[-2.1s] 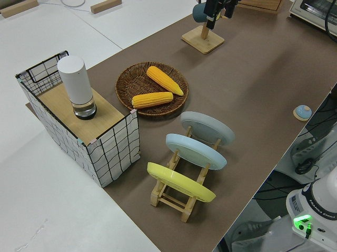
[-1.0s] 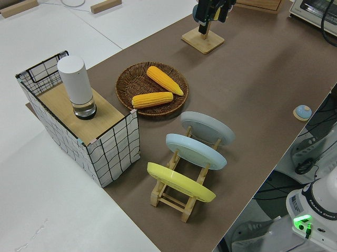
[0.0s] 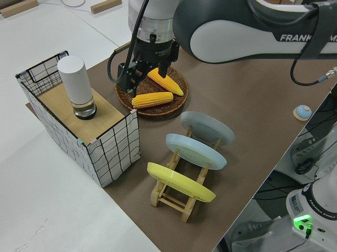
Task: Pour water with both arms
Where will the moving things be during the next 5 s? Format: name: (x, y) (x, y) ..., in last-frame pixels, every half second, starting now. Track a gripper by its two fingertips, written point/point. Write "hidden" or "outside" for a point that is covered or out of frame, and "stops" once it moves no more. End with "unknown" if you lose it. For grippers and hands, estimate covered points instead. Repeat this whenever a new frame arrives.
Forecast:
clear water bottle with white sleeve: (77, 88) (77, 88) (77, 88) (77, 87) (77, 87) (76, 86) (75, 75) (75, 58) (108, 39) (142, 22) (179, 29)
pink mug: hidden hidden (225, 2) (225, 2) (225, 2) (225, 1) (225, 1) (225, 0) hidden hidden (252, 26)
robot's left gripper: (161, 76)/(133, 94) (128, 86)/(97, 105) (102, 82)/(72, 101) (93, 76)/(64, 93) (90, 81)/(61, 98) (85, 82)/(66, 93) (83, 78)/(64, 89) (81, 54)/(63, 66) (110, 20)/(92, 32) (147, 17)/(131, 29) (187, 28)/(175, 38)
robot's right gripper: outside outside/(247, 1) outside/(233, 6) outside/(226, 3) outside/(225, 0) outside outside outside outside outside (261, 19)/(261, 20)

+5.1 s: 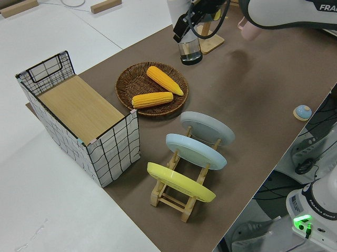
clear water bottle with white sleeve: (184, 30) (209, 48) (221, 53) (226, 55) (227, 55) (232, 56) (240, 57) (248, 58) (253, 66) (254, 71) (254, 76)
pink mug: (252, 26) (245, 52) (237, 68) (232, 75) stops
robot's left gripper: (191, 30)/(180, 40) (215, 50)/(204, 59) (228, 55)/(217, 64) (230, 55)/(219, 64) (231, 56)/(221, 65) (233, 56)/(222, 65) (244, 52)/(232, 60) (253, 59)/(241, 67) (257, 67)/(246, 74) (258, 72)/(247, 79) (258, 77)/(247, 84)
robot's right gripper: (261, 24)/(260, 24) (255, 50)/(255, 50) (248, 67)/(247, 67) (242, 71)/(239, 72) (245, 60)/(233, 61) (265, 24)/(250, 24) outside outside outside outside outside

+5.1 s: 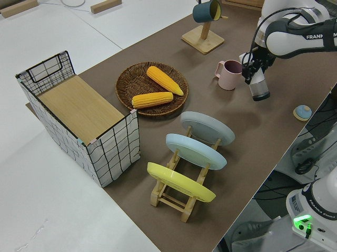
clear water bottle with white sleeve: (254, 76) (254, 75) (253, 74) (254, 74) (254, 74) (254, 73) (252, 71) (251, 69) (250, 68) (248, 73) (231, 62)
robot's left gripper: (259, 77)/(247, 83) (259, 74)/(247, 81) (257, 75)/(246, 81) (257, 75)/(246, 81) (257, 75)/(246, 81) (257, 74)/(247, 80) (257, 71)/(247, 77) (254, 68)/(243, 74) (253, 69)/(243, 75) (251, 75)/(241, 80) (236, 67)/(226, 75)

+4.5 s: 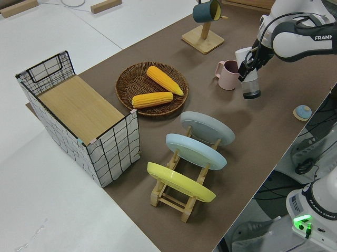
clear water bottle with white sleeve: (247, 74) (230, 61) (203, 46) (171, 31) (140, 16) (118, 29) (100, 54) (82, 78) (78, 86) (77, 91) (77, 92)
robot's left gripper: (251, 75)/(240, 80) (235, 66)/(225, 74) (207, 42)/(197, 50) (171, 19)/(159, 29) (143, 6)/(130, 17) (113, 30)/(98, 43) (92, 67)/(74, 82) (87, 80)/(68, 94) (87, 82)/(69, 95) (84, 87)/(66, 100) (84, 88)/(65, 100)

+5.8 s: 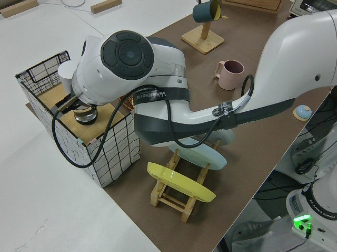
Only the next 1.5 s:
robot's left gripper: (90, 90)/(62, 109) (103, 93)/(75, 113) (120, 91)/(90, 112) (160, 54)/(136, 72)

